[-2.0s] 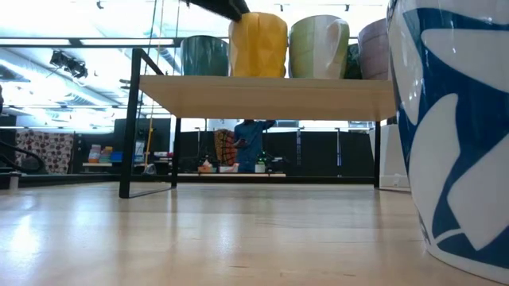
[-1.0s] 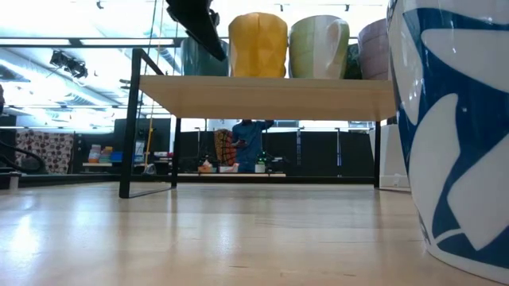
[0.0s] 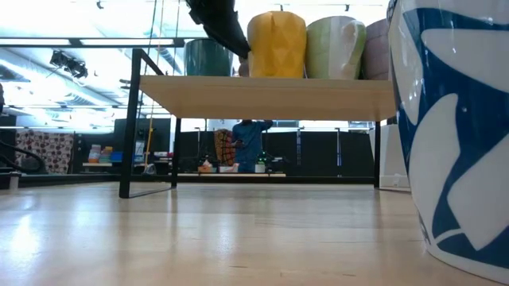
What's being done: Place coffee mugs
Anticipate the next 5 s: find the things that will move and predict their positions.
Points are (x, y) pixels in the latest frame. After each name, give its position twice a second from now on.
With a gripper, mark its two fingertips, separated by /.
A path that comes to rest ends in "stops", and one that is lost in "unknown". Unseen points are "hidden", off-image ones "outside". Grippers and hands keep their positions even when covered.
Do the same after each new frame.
left gripper: (246, 56)/(249, 51) (215, 60)/(217, 57) (228, 48)/(231, 45) (232, 37)/(235, 33) (235, 25)/(238, 21) (238, 17)/(241, 13) outside outside outside outside outside

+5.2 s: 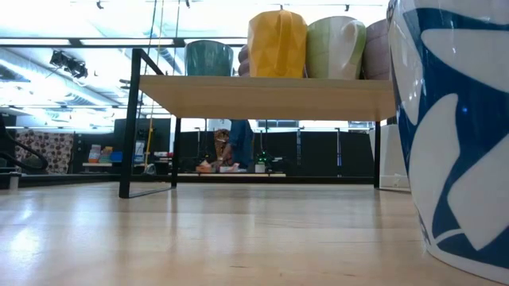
blue and white floral mug: (464, 132) (464, 132) (453, 132) (377, 127) (326, 137) (317, 141) stops
right gripper: outside outside outside (424, 100)/(407, 94) (344, 112)/(335, 105) (324, 110)/(317, 102) (334, 52)/(306, 67) (416, 19)/(360, 44) (462, 44)/(414, 60) (397, 95)/(393, 92) (386, 92)/(380, 92)

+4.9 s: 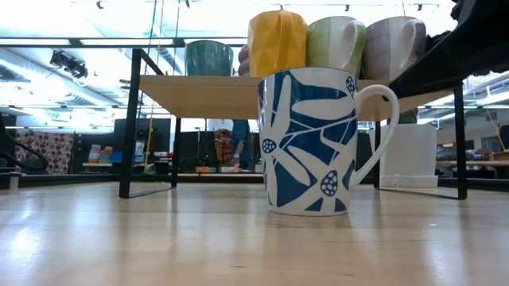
blue and white floral mug: (316, 141) (316, 141) (316, 141) (313, 140) (309, 140) (305, 139) (286, 140) (282, 140) (267, 141) (251, 142) (246, 142)
right gripper: (390, 97)/(384, 97) (370, 75)/(364, 73) (410, 66)/(405, 63) (410, 78)/(405, 71) (384, 102)/(378, 92) (358, 127)/(352, 112) (338, 120)/(331, 109) (412, 104)/(371, 112) (342, 146)/(323, 145) (271, 148)/(267, 141) (297, 119)/(284, 111)

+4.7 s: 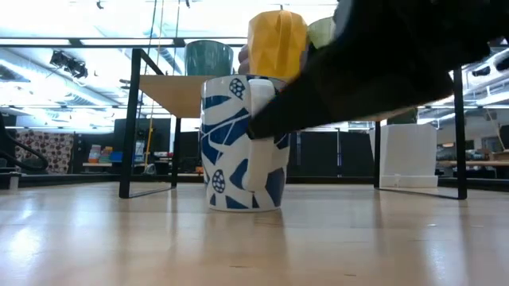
left gripper: outside outside outside outside outside outside (220, 17)/(228, 13) (243, 42)/(250, 32) (267, 71)/(274, 50) (268, 61)/(275, 44) (268, 21)/(274, 18)
right gripper: (254, 134)/(249, 129) (325, 109)/(307, 98) (252, 91)/(247, 83) (325, 64)/(321, 60) (437, 62)/(406, 69) (423, 65)/(413, 65) (436, 41)/(411, 50) (447, 27)/(410, 42) (453, 23)/(413, 39) (450, 16)/(413, 29) (439, 8)/(415, 10)

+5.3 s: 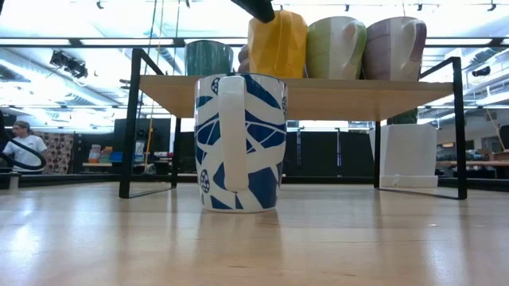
blue and white floral mug: (240, 141) (240, 141) (240, 141) (240, 141) (240, 141) (241, 141) (243, 141) (238, 141) (219, 138) (160, 33) (162, 8)
left gripper: (266, 21)/(272, 18) (282, 55)/(297, 37) (258, 59)/(275, 49) (235, 63)/(253, 62) (211, 68)/(231, 75) (211, 108)/(231, 102) (218, 126)/(231, 116) (212, 137)/(222, 129) (199, 134)/(207, 126) outside outside

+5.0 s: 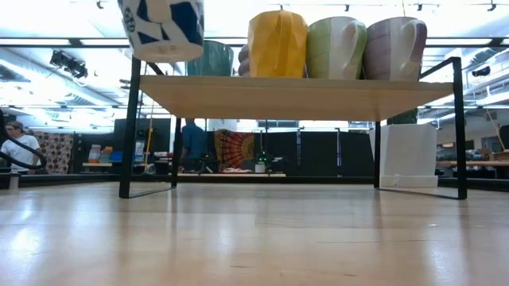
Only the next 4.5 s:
blue and white floral mug: (162, 8) (175, 6) (187, 5) (198, 14) (205, 28) (208, 37) (209, 42) stops
left gripper: outside outside outside (179, 5)/(187, 3) (189, 23)/(196, 20) (195, 34)/(202, 31) (200, 40)/(206, 36) (199, 35)/(211, 34) (201, 14)/(210, 17) outside

